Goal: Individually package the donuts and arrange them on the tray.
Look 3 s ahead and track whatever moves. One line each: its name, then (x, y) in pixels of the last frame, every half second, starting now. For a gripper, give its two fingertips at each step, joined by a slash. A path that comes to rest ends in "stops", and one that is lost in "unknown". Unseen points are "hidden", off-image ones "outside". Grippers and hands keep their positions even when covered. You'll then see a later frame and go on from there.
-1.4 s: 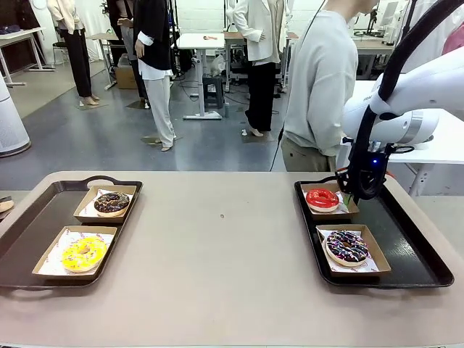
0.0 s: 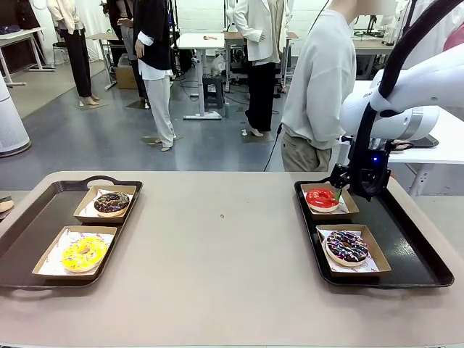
robot's right gripper: (367, 201)/(337, 199) (367, 201)/(337, 199) (379, 186)/(352, 177) (437, 182)/(435, 159) (443, 205)/(448, 176) (440, 204)/(442, 175) (441, 205)/(443, 176)

